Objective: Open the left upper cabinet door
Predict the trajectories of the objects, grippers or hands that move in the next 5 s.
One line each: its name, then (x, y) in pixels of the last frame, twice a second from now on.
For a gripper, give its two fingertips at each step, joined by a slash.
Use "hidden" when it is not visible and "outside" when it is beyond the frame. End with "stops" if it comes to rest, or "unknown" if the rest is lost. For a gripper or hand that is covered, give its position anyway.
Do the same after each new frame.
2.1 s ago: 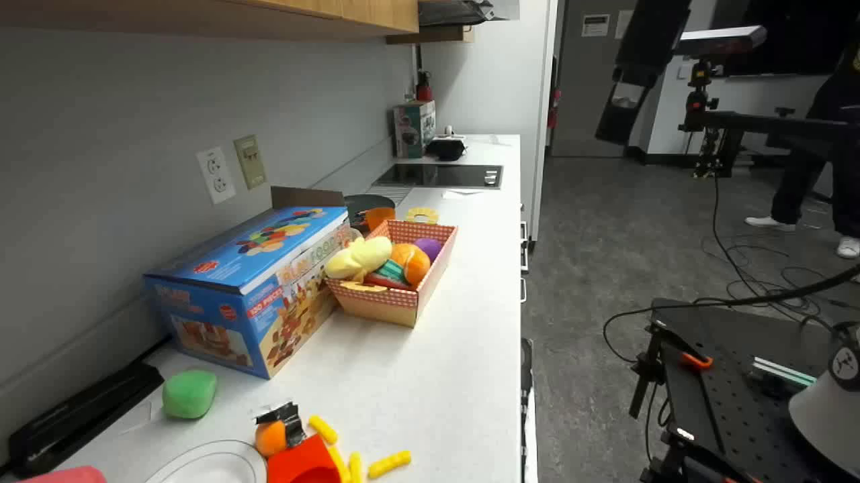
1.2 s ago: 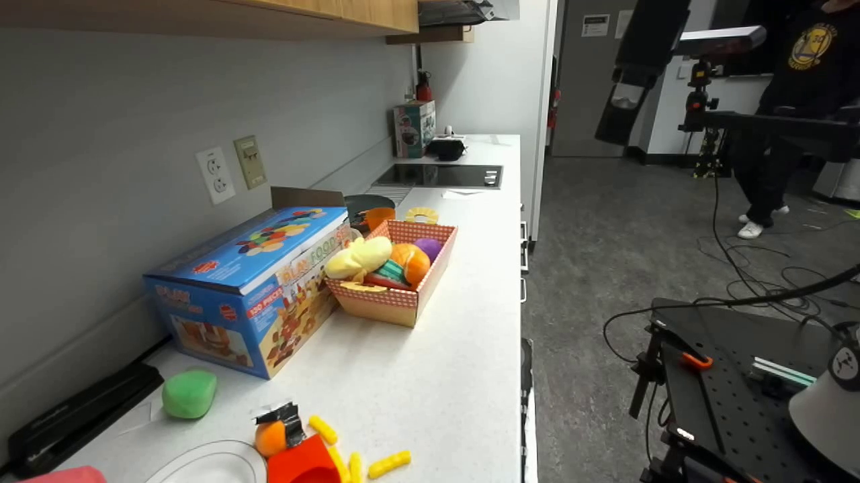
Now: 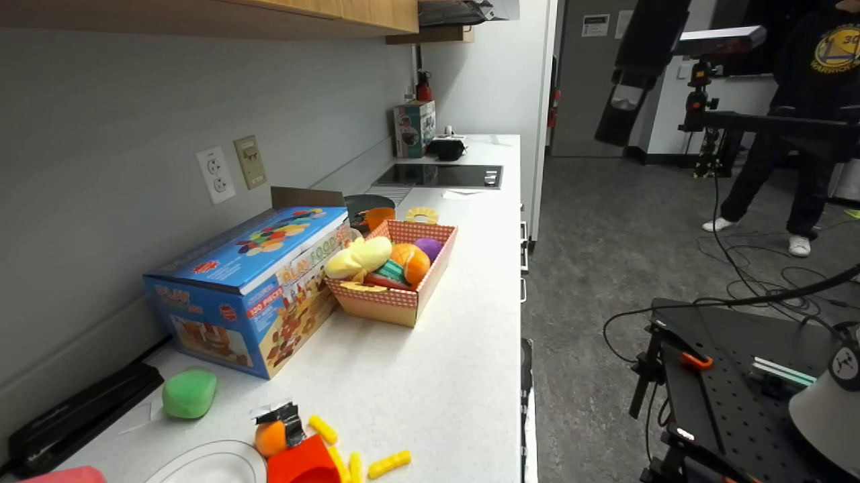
gripper: (612, 139)/(609, 145) (605, 131)/(602, 147) (604, 130)/(602, 148) (563, 150)/(553, 177) (495, 192)/(465, 232) (511, 171)/(485, 209) (568, 43)/(542, 52) outside outside outside outside

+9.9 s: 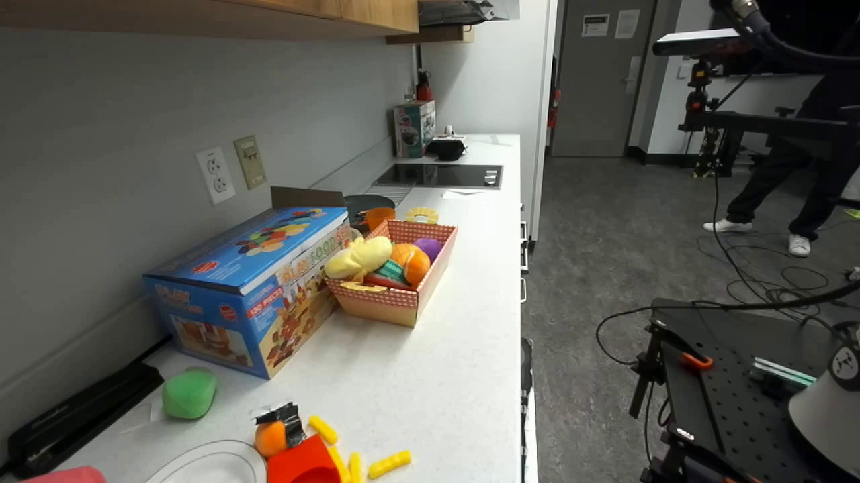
wooden cabinet door: (309, 5) (309, 5) (310, 5) (310, 5) (319, 5) (349, 5) (387, 4) hidden hidden hidden hidden
gripper: outside outside outside outside outside outside outside outside (568, 14)/outside (482, 61)/(499, 58) (423, 54)/(425, 61)

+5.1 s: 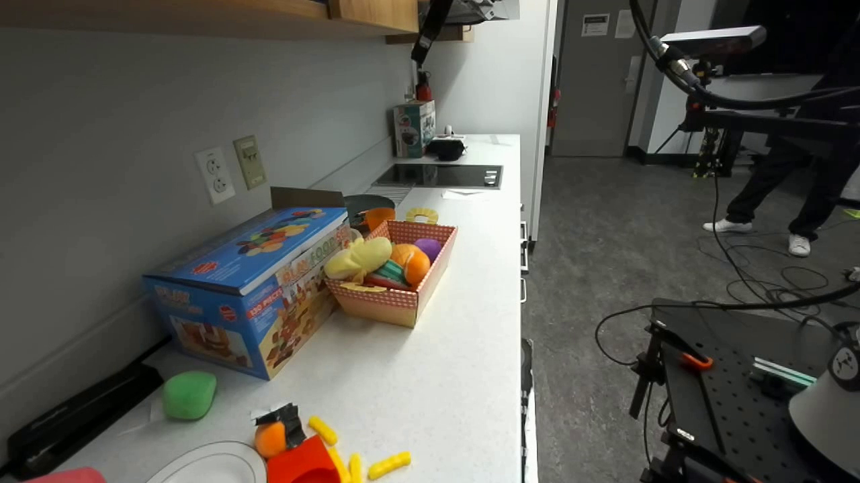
gripper: (417, 56)/(418, 61) (420, 62)/(426, 56) (420, 63)/(427, 53) (420, 63)/(428, 54) (431, 64)/(453, 42) (483, 52)/(541, 11) (539, 31)/outside (615, 57)/outside (664, 62)/outside (668, 8)/outside outside

